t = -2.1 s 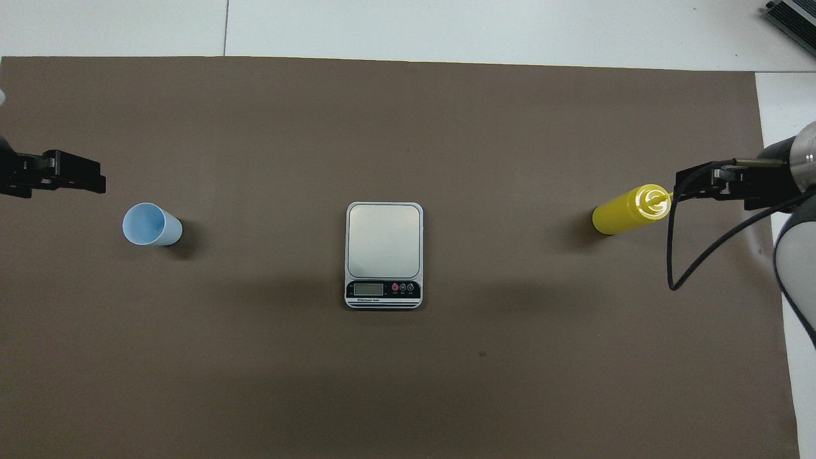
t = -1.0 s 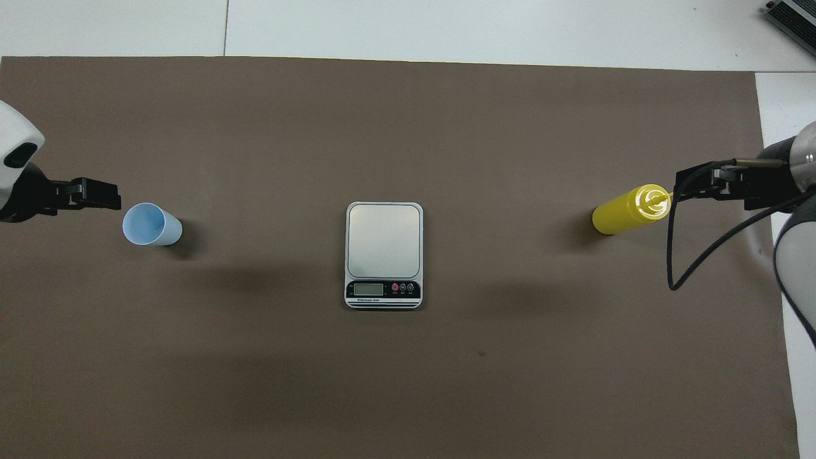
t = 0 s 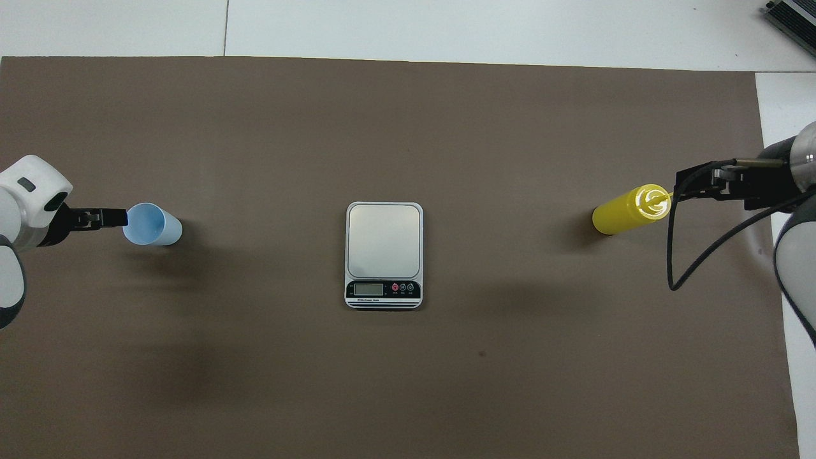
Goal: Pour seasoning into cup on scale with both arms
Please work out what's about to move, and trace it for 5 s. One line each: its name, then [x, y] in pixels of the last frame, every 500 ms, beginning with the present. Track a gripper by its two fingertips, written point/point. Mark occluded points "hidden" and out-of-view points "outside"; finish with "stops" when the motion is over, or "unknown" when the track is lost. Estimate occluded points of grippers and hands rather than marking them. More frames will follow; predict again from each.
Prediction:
blue cup: [152, 224] [152, 224] [151, 225] [149, 229] [156, 225] [181, 209] [233, 191] [279, 198] [316, 205] [344, 209] [359, 214]
robot's left gripper: [116, 216]/[63, 220] [134, 225]/[85, 230] [133, 227]/[96, 231] [128, 230]/[118, 231] [129, 228]/[126, 228] [160, 211]/[157, 211] [219, 194]/[218, 195] [264, 207]/[262, 209] [306, 215]/[304, 216] [328, 220]/[327, 222] [343, 223]/[341, 225]

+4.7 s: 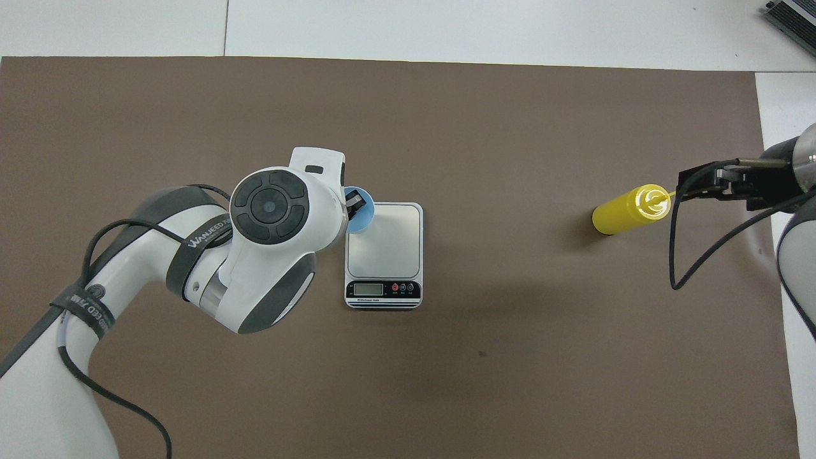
blue cup: [352, 210] [362, 216] [370, 218] stops
robot's left gripper: [337, 221]/[335, 222] [346, 227]/[345, 228] [356, 229]/[355, 231] [358, 229]/[356, 231] [364, 223]/[350, 236] [362, 216]/[344, 231] [342, 197]/[320, 210] [275, 177]/[247, 187] [149, 153]/[115, 160] [68, 178]/[28, 180] [93, 196]/[41, 198]
robot's right gripper: [750, 201]/[683, 193] [749, 201]/[682, 193] [750, 202]/[683, 194] [750, 202]/[683, 194] [750, 202]/[683, 194] [750, 202]/[683, 194] [750, 202]/[683, 194] [753, 202]/[686, 195] [761, 197]/[701, 199] [748, 197]/[701, 213] [725, 197]/[690, 223]

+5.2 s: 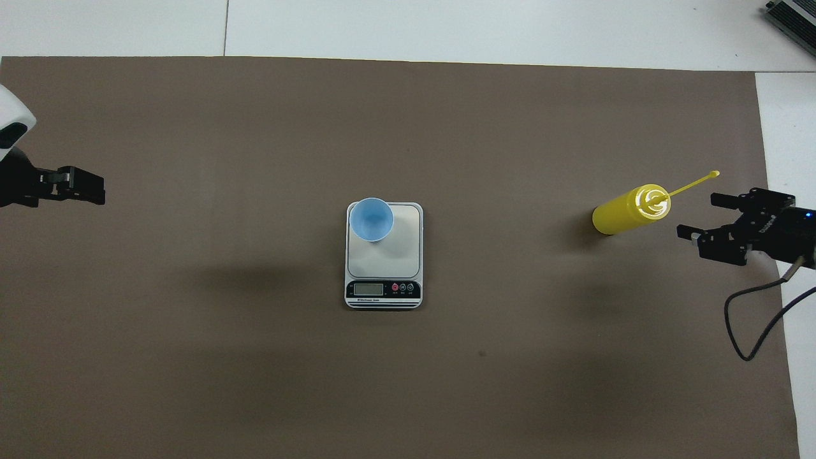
yellow squeeze bottle: [631, 209] [631, 209] [631, 209] [631, 209] [631, 209] [630, 209] [628, 205] [613, 193] [587, 182] [552, 182] [512, 195]
robot's left gripper: [90, 194]/[28, 197] [62, 193]/outside [55, 199]/outside [63, 204]/outside [61, 204]/outside [54, 198]/outside [75, 190]/[4, 195] [92, 187]/[22, 190] stops
robot's right gripper: [711, 199]/[679, 228] [685, 203]/[658, 235] [663, 198]/[637, 231] [639, 201]/[614, 232] [629, 199]/[604, 229] [629, 194]/[603, 224] [621, 194]/[605, 214] [605, 183]/[590, 203] [578, 174]/[564, 196] [550, 173]/[538, 199] [517, 185]/[507, 212]

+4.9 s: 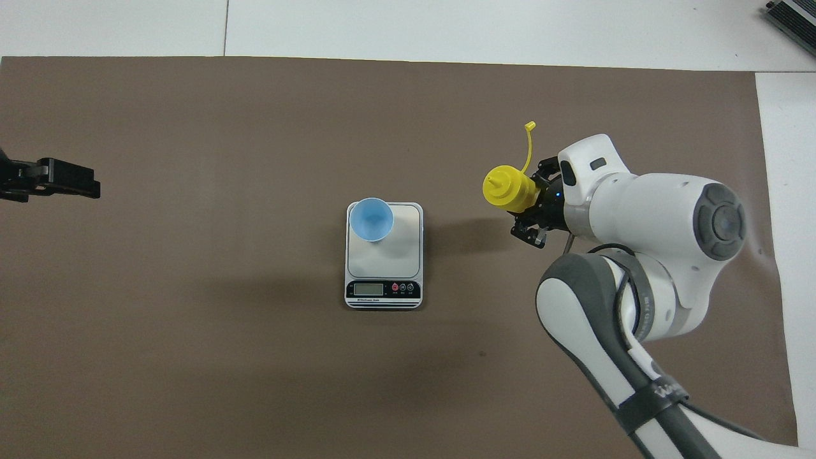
yellow squeeze bottle: [519, 193] [482, 205] [472, 207] [467, 202] [454, 201] [447, 197] [447, 195] [446, 197] stops
robot's right gripper: [522, 183]/[511, 210] [497, 194]/[485, 221] [481, 192]/[471, 218] [489, 177]/[483, 204] [460, 182]/[456, 206] [456, 177]/[455, 199] [454, 172]/[455, 192] [450, 179]/[453, 195] [455, 176]/[459, 192] stops

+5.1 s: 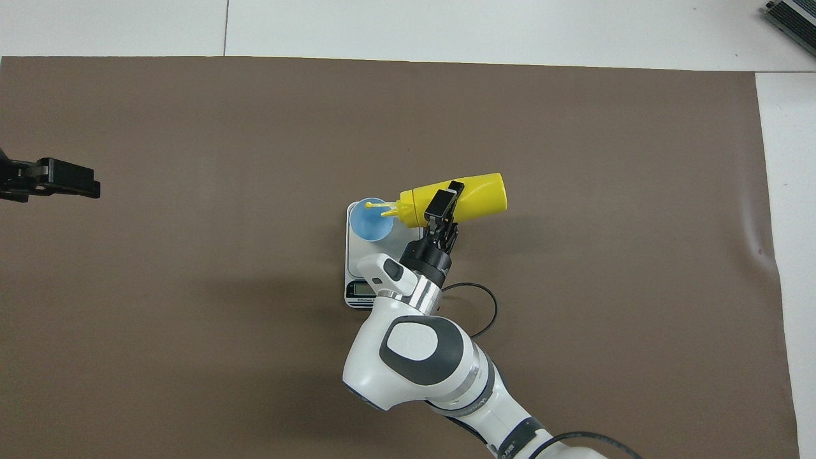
yellow squeeze bottle: [451, 200] [489, 169] [529, 150] [565, 138] [570, 130] [578, 128] [591, 128] [603, 125] [612, 120] [619, 121] [621, 134]
robot's right gripper: [457, 181]/[458, 196] [500, 150]/[489, 170] [541, 132]/[524, 152] [586, 123]/[565, 141] [585, 122]/[560, 136] [589, 125]/[563, 135] [597, 127]/[571, 131] [607, 126]/[581, 129] [612, 120]/[587, 123] [618, 120]/[594, 127] [616, 129]/[595, 140]

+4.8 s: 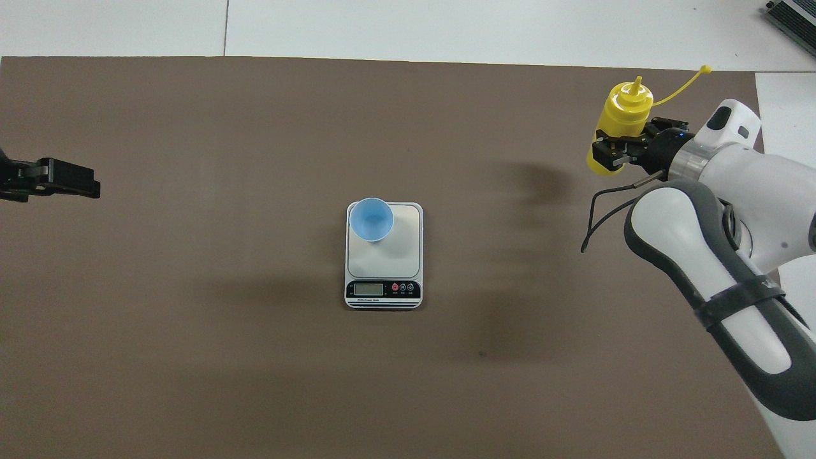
yellow squeeze bottle: [621, 126] [622, 149] [627, 169] [631, 185] [634, 189] stops
robot's right gripper: [619, 124]/[596, 134] [618, 144]/[597, 156] [623, 165]/[605, 178] [626, 176]/[607, 190] [645, 171]/[609, 197] [647, 194]/[612, 217] [658, 202]/[622, 224] [677, 210]/[640, 233] [710, 211]/[671, 236] [760, 181]/[714, 211] [786, 148]/[738, 184]

